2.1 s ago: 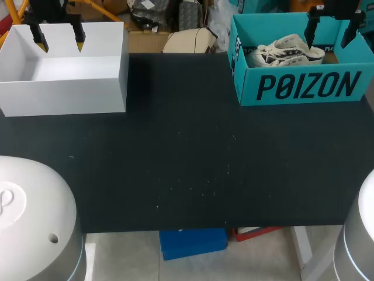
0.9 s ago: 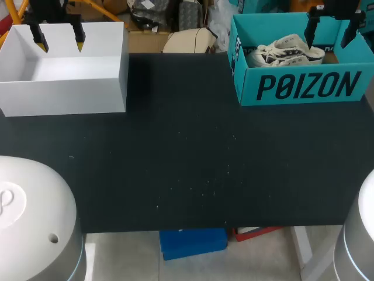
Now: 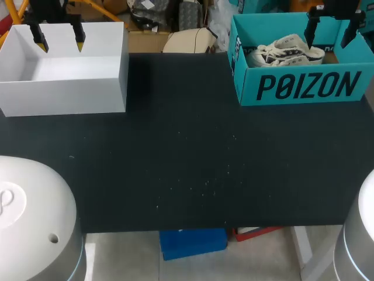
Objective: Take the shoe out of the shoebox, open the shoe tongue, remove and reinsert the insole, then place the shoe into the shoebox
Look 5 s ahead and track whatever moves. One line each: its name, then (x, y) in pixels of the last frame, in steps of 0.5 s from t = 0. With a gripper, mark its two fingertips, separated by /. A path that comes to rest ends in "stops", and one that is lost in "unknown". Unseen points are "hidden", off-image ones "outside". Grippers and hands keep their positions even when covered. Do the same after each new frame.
black and white canvas shoe: (289, 66) (289, 66) (289, 66) (289, 66) (289, 66) (289, 66) (289, 66) (289, 67) (289, 68) (292, 67) (297, 55)
robot's right gripper: (310, 48)/(340, 47) (319, 49)/(343, 41) (327, 56)/(338, 41) (321, 50)/(318, 34) (309, 46)/(304, 37) (303, 54)/(299, 46) (296, 64)/(292, 57) (292, 71)/(289, 65) (292, 77)/(289, 71) (289, 75)/(289, 74) (295, 52)/(295, 51)

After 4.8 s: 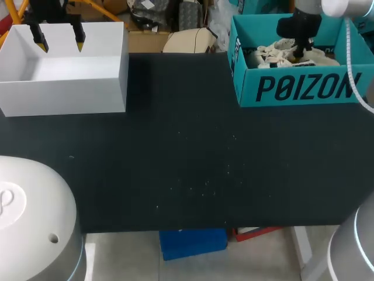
black and white canvas shoe: (296, 64) (298, 42) (287, 30) (250, 58) (210, 107) (192, 138) (186, 149) stops
robot's right gripper: (293, 63)/(293, 63) (295, 33)/(295, 33) (287, 12)/(286, 11) (246, 47)/(246, 47) (209, 95)/(209, 94) (191, 126)/(191, 126) (183, 137)/(183, 133) (178, 118)/(179, 94) (203, 115)/(200, 89) (214, 114)/(210, 88) (215, 115)/(212, 90)

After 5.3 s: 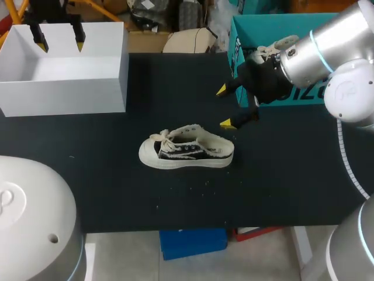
robot's left gripper: (48, 50)/(78, 50) (48, 50)/(78, 50) (48, 50)/(78, 50) (48, 50)/(78, 50) (48, 50)/(78, 50) (48, 50)/(78, 50) (48, 50)/(78, 50) (53, 45)/(85, 46) (89, 62)/(121, 64) (94, 68)/(127, 69) (119, 76)/(151, 78)
robot's right gripper: (221, 125)/(218, 99) (224, 144)/(222, 119) (221, 156)/(221, 132) (219, 163)/(220, 140) (215, 166)/(216, 143) (213, 166)/(215, 144) stops

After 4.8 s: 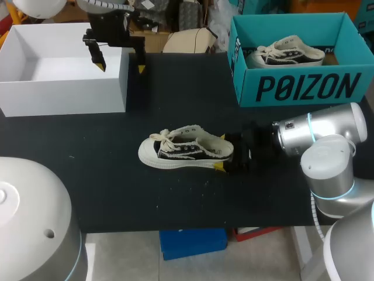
robot's left gripper: (107, 68)/(139, 69) (137, 92)/(169, 96) (159, 118)/(190, 124) (172, 132)/(201, 140) (174, 136)/(201, 146) (178, 138)/(194, 146) (188, 139)/(189, 139) (191, 131)/(191, 132) (170, 128)/(170, 128) (154, 130)/(160, 133) (128, 123)/(154, 132)

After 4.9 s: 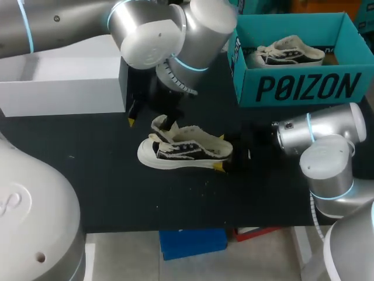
robot's left gripper: (133, 123)/(155, 131) (119, 132)/(148, 140) (113, 138)/(142, 146) (117, 136)/(145, 144) (146, 104)/(168, 114) (176, 107)/(177, 108) (177, 108)/(177, 108) (181, 107)/(181, 107) (196, 111)/(196, 111) (194, 115)/(194, 115) (192, 124)/(192, 124)

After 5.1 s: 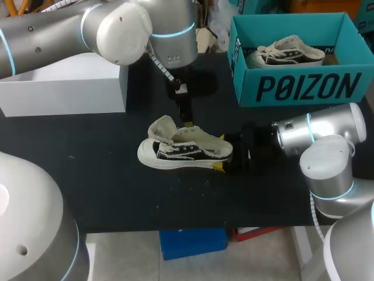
robot's left gripper: (191, 127)/(191, 127) (191, 136)/(191, 136) (196, 147)/(196, 147) (198, 158)/(198, 158) (200, 161)/(200, 161) (202, 162)/(202, 162) (203, 157)/(202, 165) (198, 157)/(197, 165) (194, 156)/(193, 164) (191, 150)/(191, 158) (191, 146)/(191, 153)

